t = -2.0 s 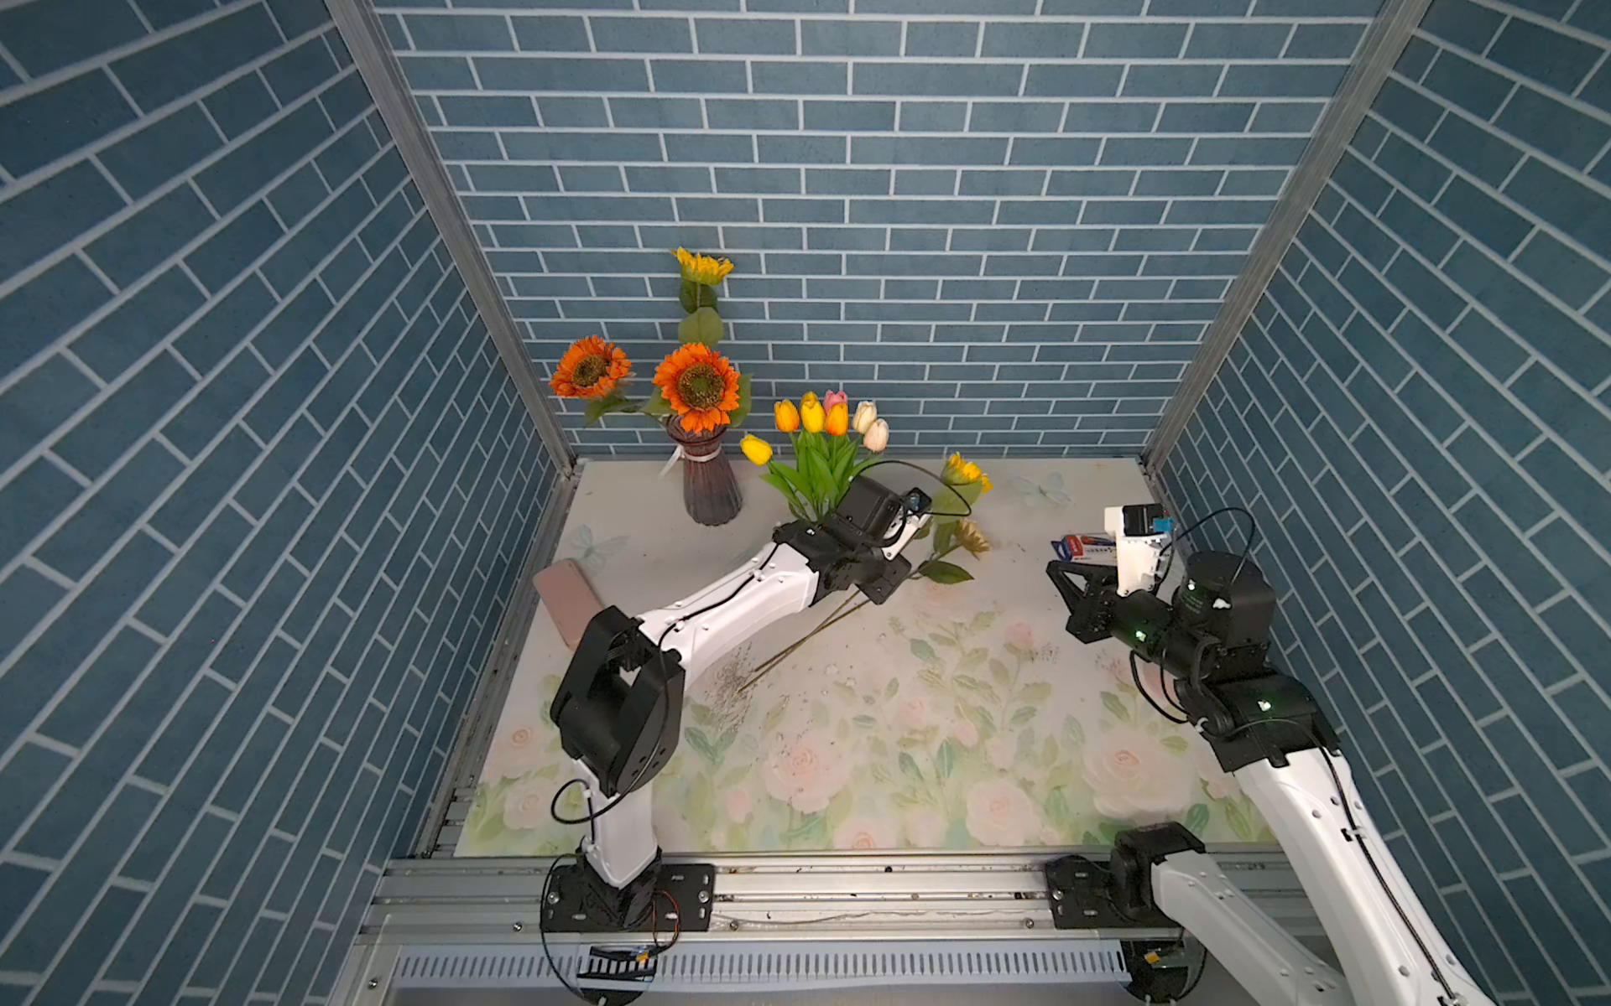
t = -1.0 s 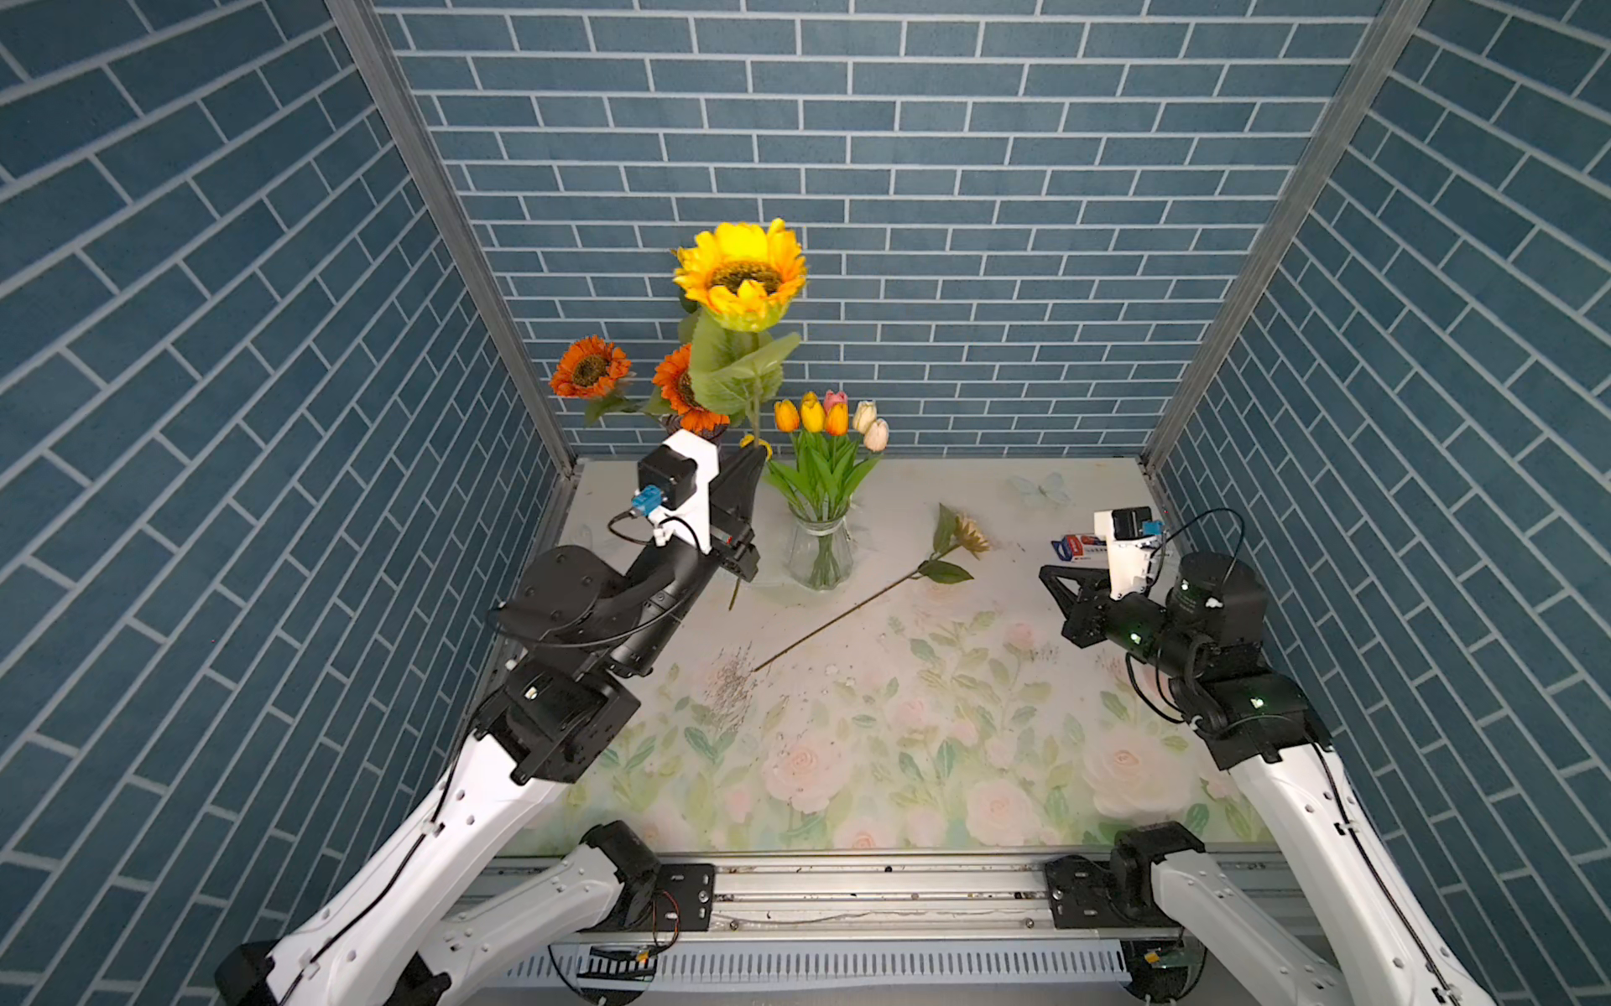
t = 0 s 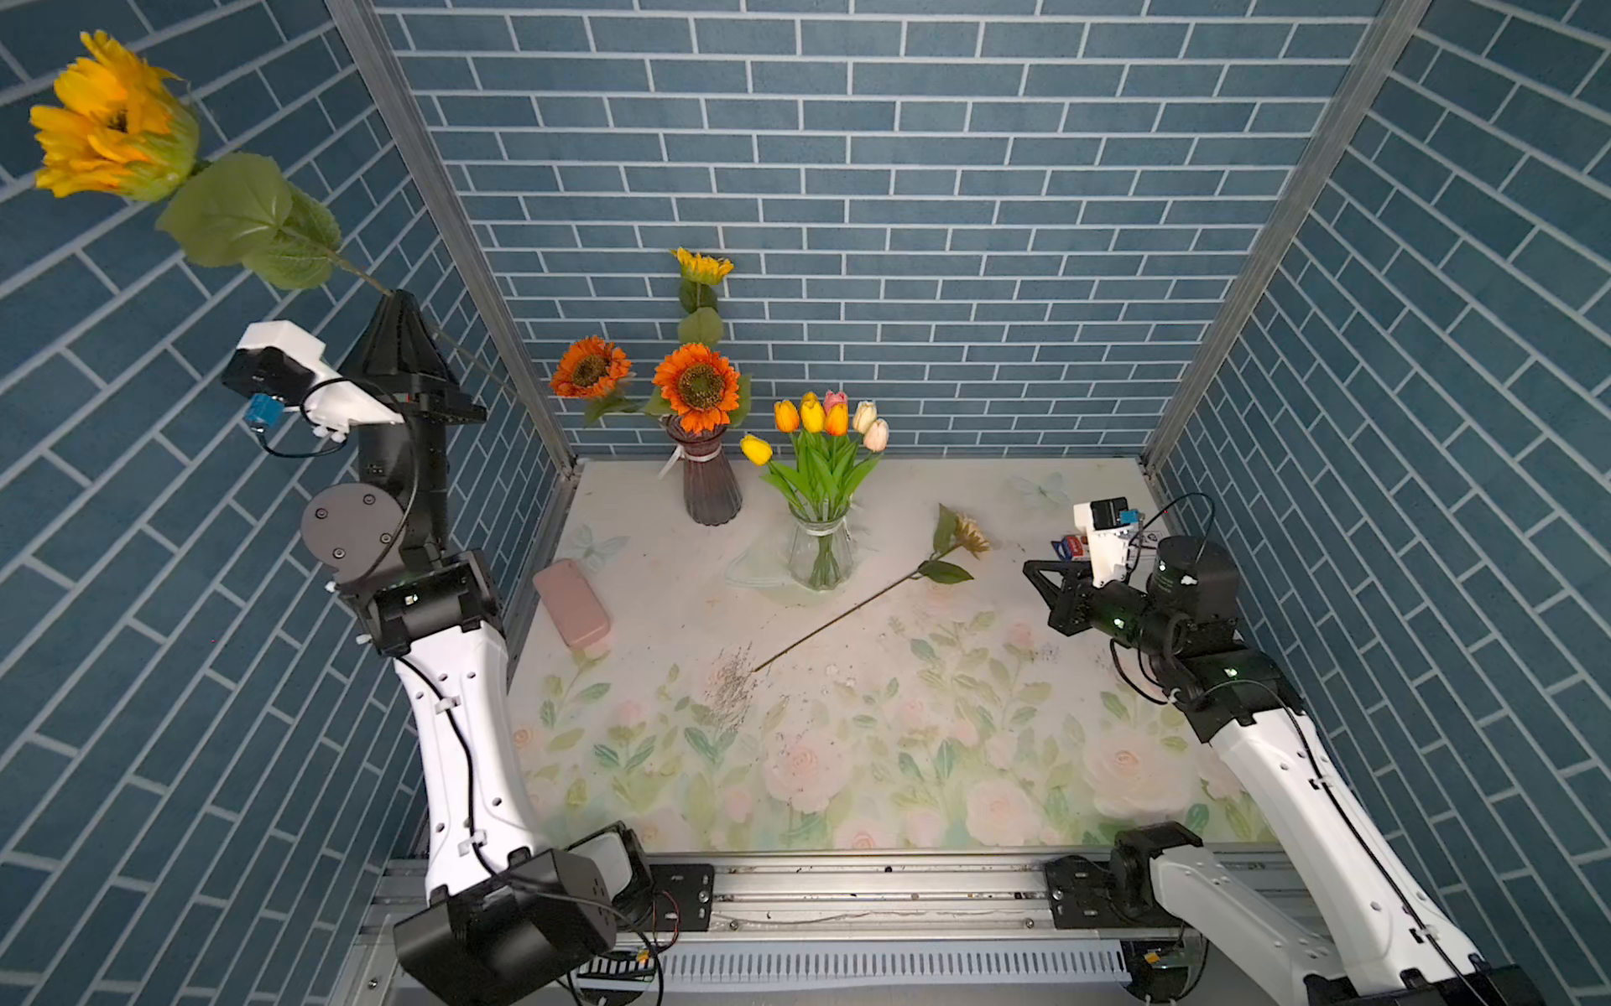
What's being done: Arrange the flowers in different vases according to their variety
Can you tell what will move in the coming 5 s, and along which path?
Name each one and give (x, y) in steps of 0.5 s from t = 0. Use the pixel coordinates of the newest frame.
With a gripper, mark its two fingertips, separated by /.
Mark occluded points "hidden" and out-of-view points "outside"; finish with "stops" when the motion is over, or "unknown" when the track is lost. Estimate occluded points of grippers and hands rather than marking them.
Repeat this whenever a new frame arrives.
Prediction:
yellow sunflower: (252, 221) (257, 308) (335, 397) (478, 385) (501, 350) (529, 326) (531, 315) (571, 324) (614, 393) (627, 402) (643, 401)
left gripper: (393, 289)/(405, 292) (379, 349)/(392, 352) (443, 420)/(453, 420) (561, 410)/(571, 412) (581, 377)/(589, 380) (598, 351)/(606, 354) (597, 338)/(604, 340) (625, 353)/(632, 356) (650, 371)/(658, 374) (666, 378)/(674, 381) (681, 392)/(689, 394)

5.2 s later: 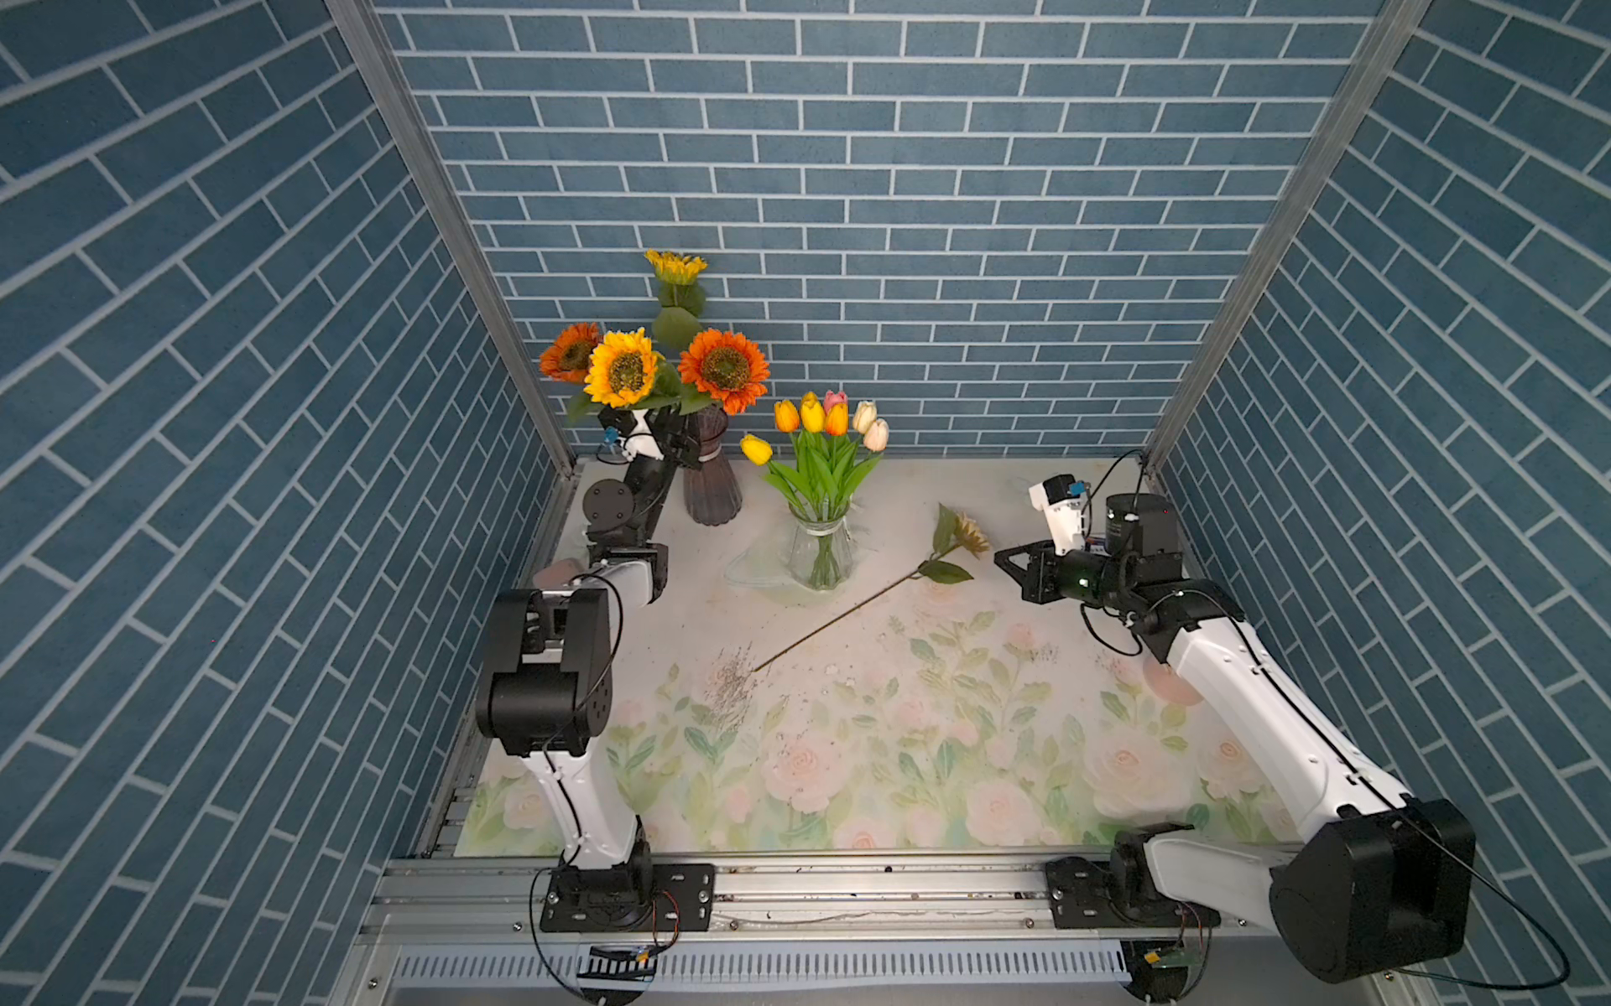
yellow sunflower: (649, 400) (662, 407) (677, 420) (665, 422) stops
left gripper: (687, 397)/(695, 400) (707, 402)/(715, 405) (715, 412)/(722, 415) (699, 436)/(726, 442) (696, 470)/(737, 478) (712, 521)/(760, 528) (846, 589)/(876, 609) (891, 583)/(916, 604) (907, 564)/(925, 583) stops
right gripper: (994, 558)/(994, 551) (992, 561)/(992, 553) (992, 561)/(992, 553) (992, 564)/(993, 556) (993, 573)/(996, 566) (997, 591)/(999, 583) (1027, 573)/(1030, 566) stops

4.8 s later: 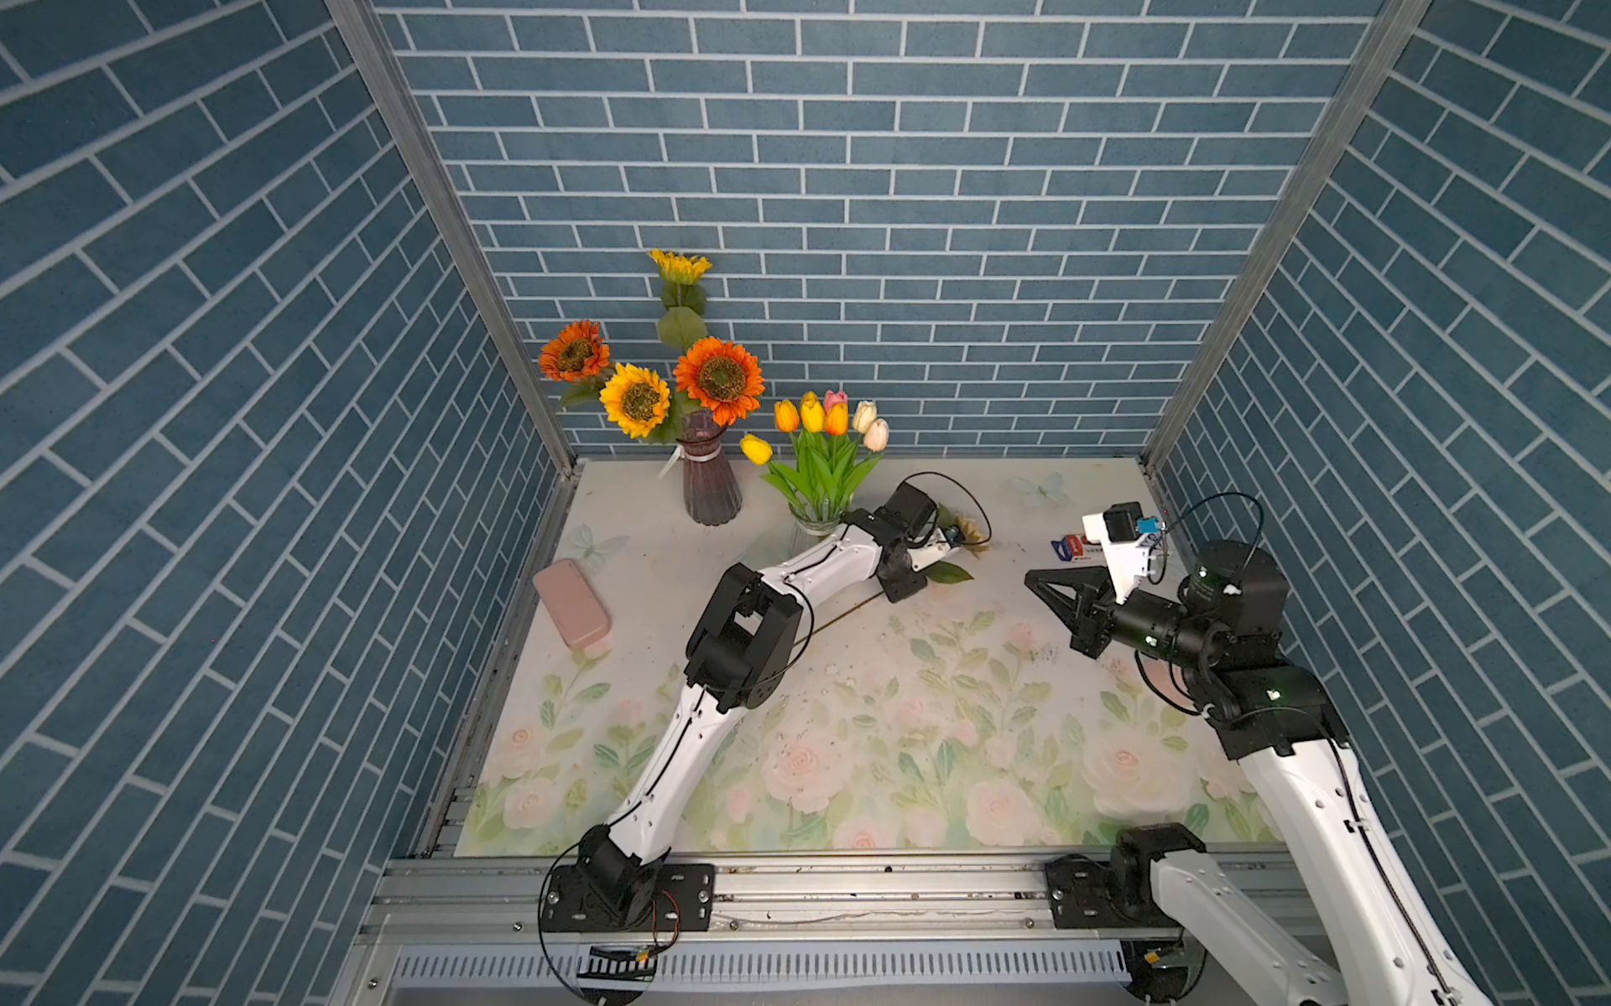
cream sunflower: (899, 578) (906, 581) (906, 586) (906, 578) (884, 536) (787, 448) (675, 371) (561, 384) (457, 441) (421, 452) (432, 406)
left gripper: (909, 568)/(916, 576) (911, 573)/(916, 581) (909, 578)/(914, 586) (906, 571)/(911, 578) (868, 544)/(876, 552) (775, 477)/(782, 483) (680, 418)/(688, 423) (601, 423)/(611, 425) (518, 451)/(528, 451) (483, 452)/(492, 452) (482, 409)/(492, 409)
right gripper: (1024, 578)/(1027, 571) (1027, 576)/(1030, 568) (1027, 576)/(1030, 568) (1035, 578)/(1037, 571) (1048, 581)/(1050, 573) (1028, 581)/(1030, 573) (1004, 581)/(1007, 573) (991, 581)/(994, 573) (984, 581)/(987, 573) (978, 576)/(981, 568) (973, 567)/(974, 559)

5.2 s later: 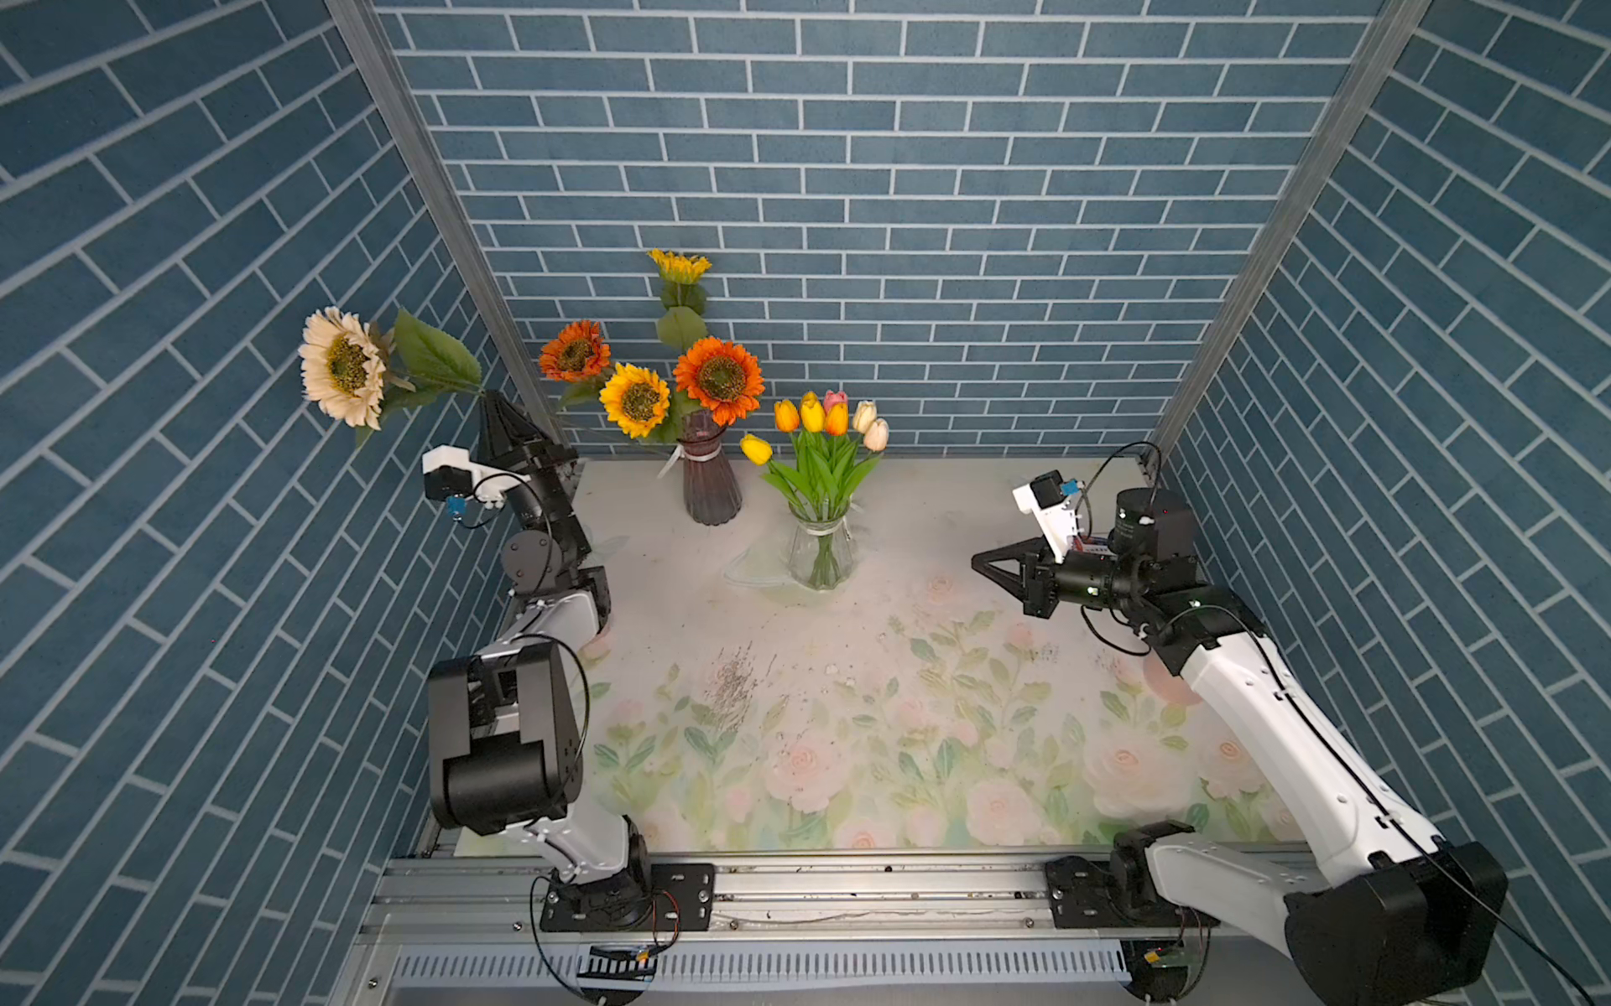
cream sunflower: (438, 385) (451, 370) (471, 372) (529, 380) (561, 390) (594, 401) (624, 417) stops
left gripper: (483, 390)/(493, 390) (493, 367)/(501, 367) (508, 372)/(516, 372) (564, 385)/(571, 385) (595, 402)/(603, 403) (627, 418)/(634, 420) (642, 430)/(650, 433) (641, 433)/(660, 435) (639, 446)/(684, 447) (648, 461)/(691, 470) (606, 512)/(666, 525)
right gripper: (972, 563)/(972, 556) (962, 553)/(964, 546) (959, 551)/(959, 543) (959, 551)/(962, 543) (960, 552)/(962, 545) (961, 553)/(962, 547) (962, 554)/(962, 548) (962, 556)/(962, 549) (963, 560)/(963, 555) (971, 581)/(971, 573) (1031, 610)/(1041, 604)

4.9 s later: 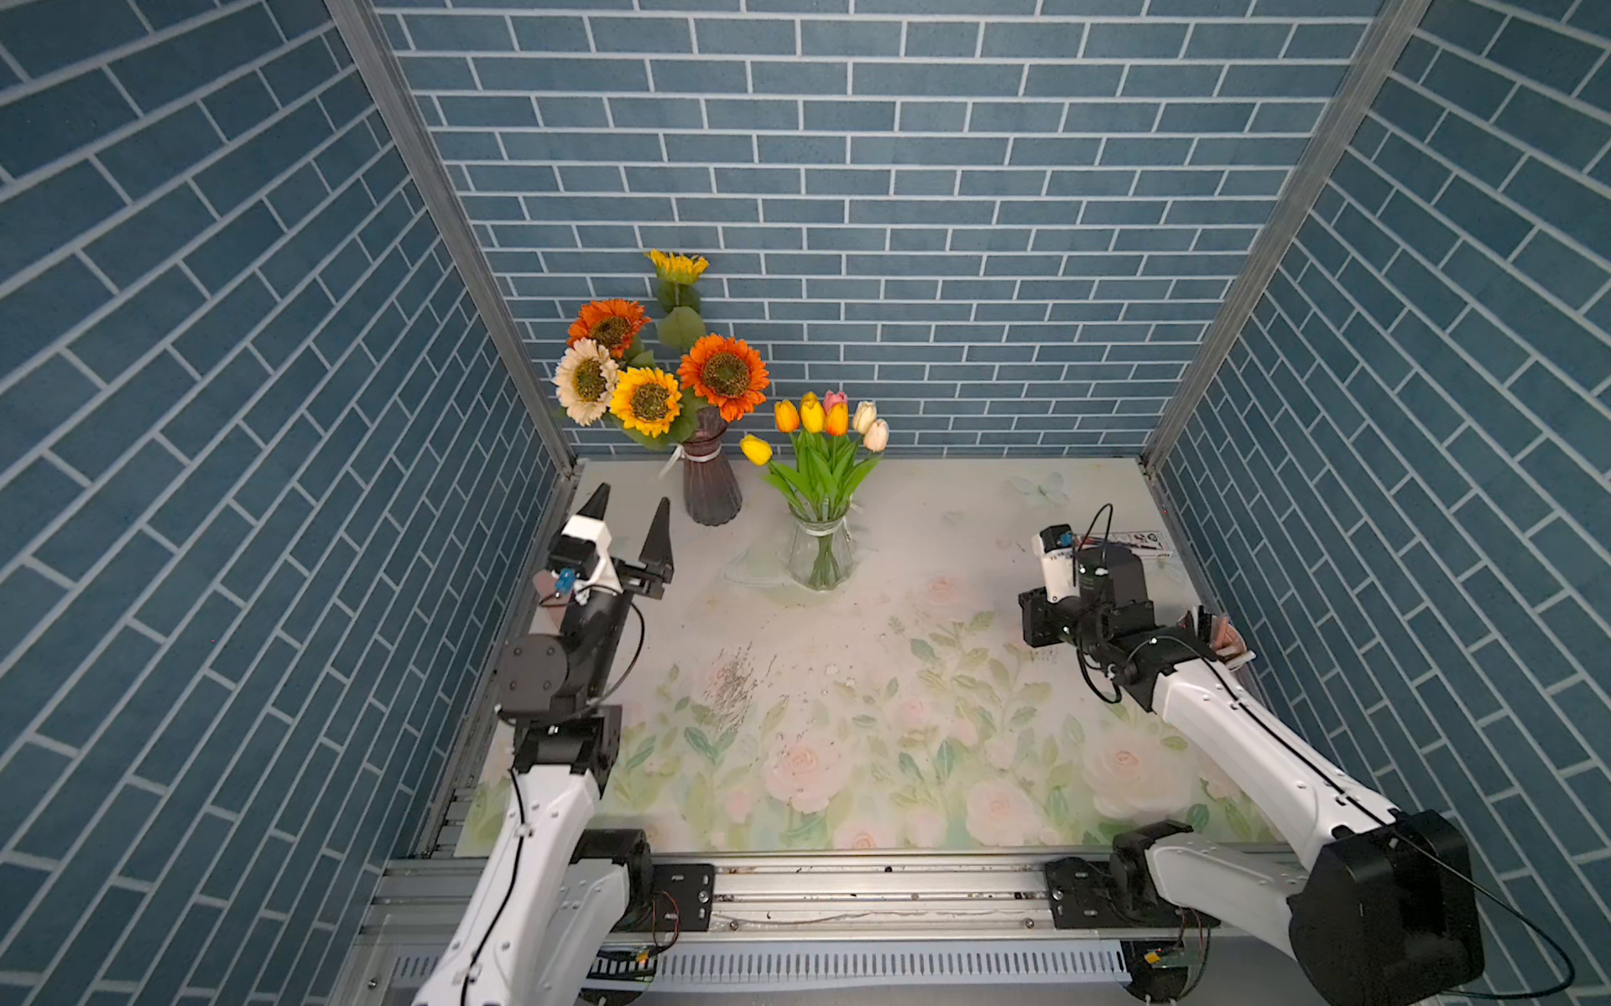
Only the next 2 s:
left gripper: (604, 483)/(667, 498) (613, 580)/(665, 587) (620, 588)/(672, 594) (609, 583)/(687, 583) (609, 583)/(687, 583)
right gripper: (1019, 601)/(1024, 594) (1058, 631)/(1083, 626) (1066, 623)/(1120, 621) (1057, 583)/(1135, 586) (1057, 583)/(1135, 586)

